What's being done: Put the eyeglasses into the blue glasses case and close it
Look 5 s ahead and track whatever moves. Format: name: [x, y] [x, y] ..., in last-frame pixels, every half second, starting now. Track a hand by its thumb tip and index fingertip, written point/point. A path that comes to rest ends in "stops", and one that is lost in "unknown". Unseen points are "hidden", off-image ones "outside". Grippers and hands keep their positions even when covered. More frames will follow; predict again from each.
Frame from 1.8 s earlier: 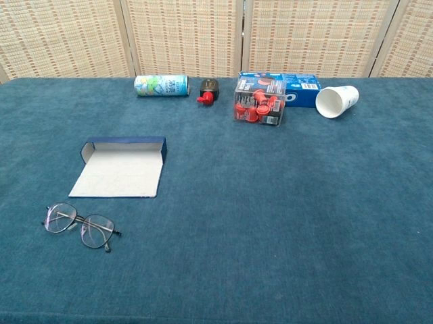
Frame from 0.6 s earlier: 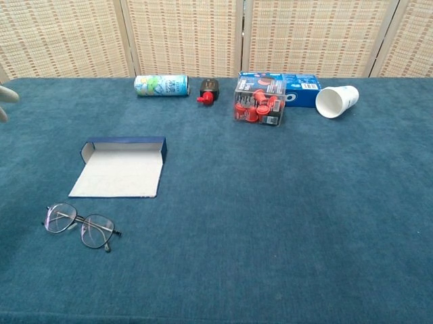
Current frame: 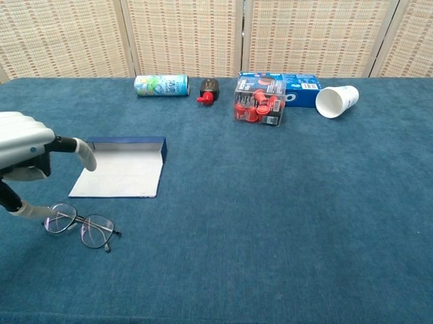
thin-framed eyeglasses: [80, 225] [80, 225] [80, 225] [81, 224] [84, 221] [96, 205] [116, 184] [129, 170] [127, 161] [122, 158] [123, 160]
white five-fingered robot hand: [55, 213]/[92, 169] [72, 220]/[97, 193] [81, 225]/[97, 209] [84, 224]/[93, 214] [87, 217]/[91, 212] [98, 200]/[101, 196] [118, 180]/[120, 176] [131, 165]/[132, 162] [129, 157]/[129, 154] [124, 154]/[124, 151] [125, 153]/[127, 148]

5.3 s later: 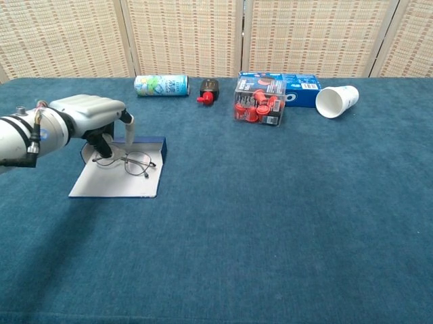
thin-framed eyeglasses: [123, 161] [123, 161] [121, 157] [122, 154] [122, 153] [122, 153] [122, 153] [122, 153] [123, 153] [124, 152] [127, 149]
white five-fingered robot hand: [125, 153]/[129, 147] [141, 164]/[167, 113] [137, 162]/[163, 115] [132, 153]/[155, 108] [129, 147]/[151, 101] [111, 148]/[139, 92] [91, 170]/[129, 109] [86, 194]/[131, 139] [88, 199]/[132, 147] [91, 199]/[134, 149] [94, 194]/[134, 142]

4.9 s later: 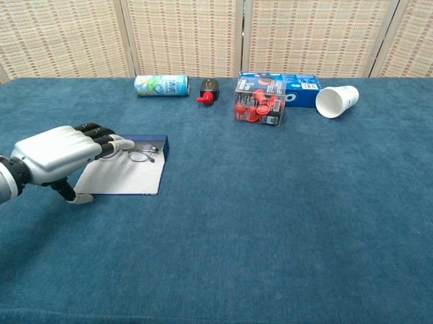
thin-framed eyeglasses: [125, 151] [133, 144] [138, 139] [141, 137] [142, 136] [142, 136] [142, 136] [137, 141] [111, 155] [91, 163] hidden
blue glasses case: [122, 165] [129, 157] [136, 147] [141, 142] [142, 140] [141, 140] [141, 140] [134, 145] [106, 158] [85, 164] [87, 157]
white five-fingered robot hand: [93, 197]/[135, 145] [97, 184]/[132, 130] [103, 168]/[132, 114] [115, 153]/[136, 100] [126, 148]/[136, 118] [131, 147]/[131, 137] [129, 148]/[128, 141] [117, 151]/[117, 145] [82, 157]/[81, 152] [62, 155]/[62, 149] [73, 143]/[73, 136]

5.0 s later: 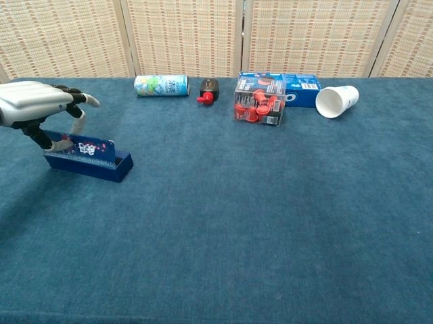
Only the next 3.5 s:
white five-fingered robot hand: [73, 143]/[73, 136] [80, 142]/[102, 122] [71, 144]/[102, 117] [74, 167]/[108, 136] [85, 166]/[104, 141] [69, 148]/[93, 99] [12, 132]/[24, 70] outside

